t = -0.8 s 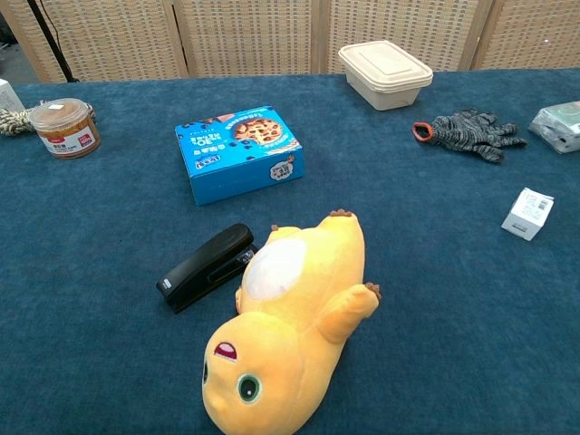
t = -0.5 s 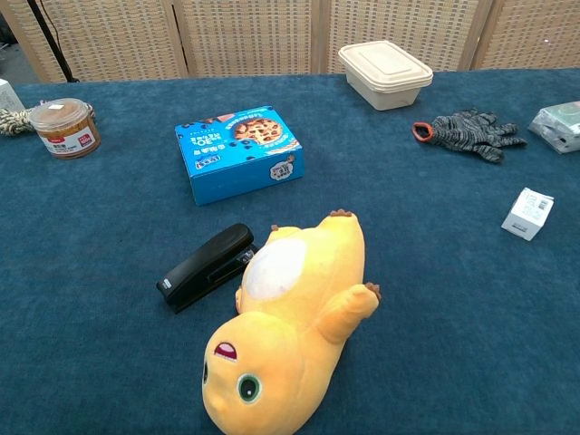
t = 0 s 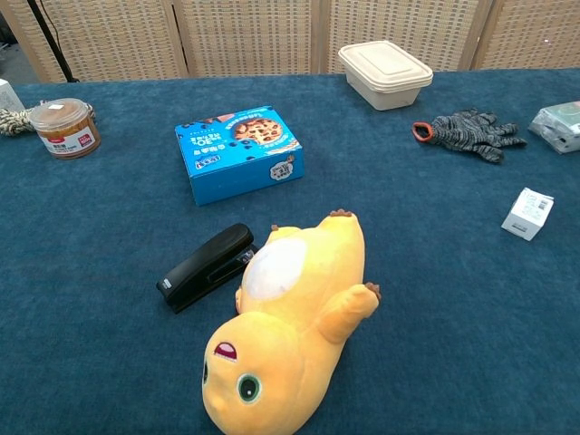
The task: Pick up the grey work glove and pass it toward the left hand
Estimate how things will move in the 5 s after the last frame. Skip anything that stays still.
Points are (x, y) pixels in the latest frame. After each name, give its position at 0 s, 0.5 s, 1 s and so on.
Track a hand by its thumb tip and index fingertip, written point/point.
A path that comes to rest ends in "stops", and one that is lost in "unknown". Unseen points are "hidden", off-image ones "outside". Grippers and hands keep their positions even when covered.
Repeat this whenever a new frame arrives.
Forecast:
grey work glove with orange cuff: (469, 134) (469, 134) (469, 134) (469, 134) (469, 135) (465, 136) (449, 122) (409, 120) (372, 107) (347, 105) (325, 111)
left robot hand: outside outside outside outside outside outside outside (0, 150)/(24, 35) (18, 163)/(118, 48) (68, 175)/(183, 73) (112, 185)/(222, 88)
right robot hand: outside (578, 131)/(560, 64) (534, 148)/(516, 84) (494, 162)/(477, 104) (475, 166)/(464, 126) (464, 150)/(464, 130) (448, 127)/(451, 115) (413, 124)/(413, 110) (374, 111)/(377, 95) (347, 108)/(353, 92) (323, 111)/(332, 97)

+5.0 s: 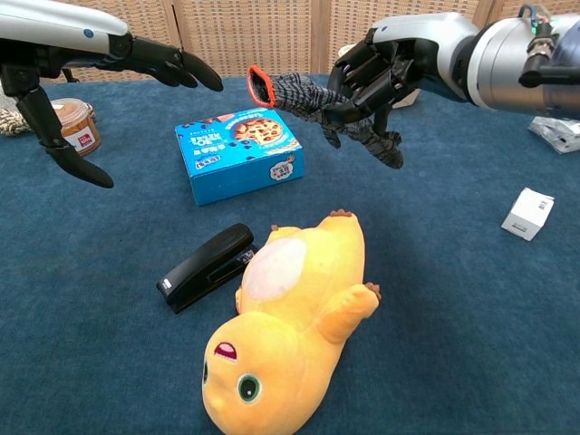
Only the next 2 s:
grey work glove with orange cuff: (325, 111) (315, 122) stops
left robot hand: (112, 185)/(222, 88) (146, 184)/(252, 83) (145, 187)/(251, 85) (138, 187)/(243, 84) (145, 190)/(248, 88)
right robot hand: (323, 111)/(332, 97) (304, 126)/(314, 107) (303, 129)/(311, 109) (307, 123)/(315, 105) (306, 123)/(314, 104)

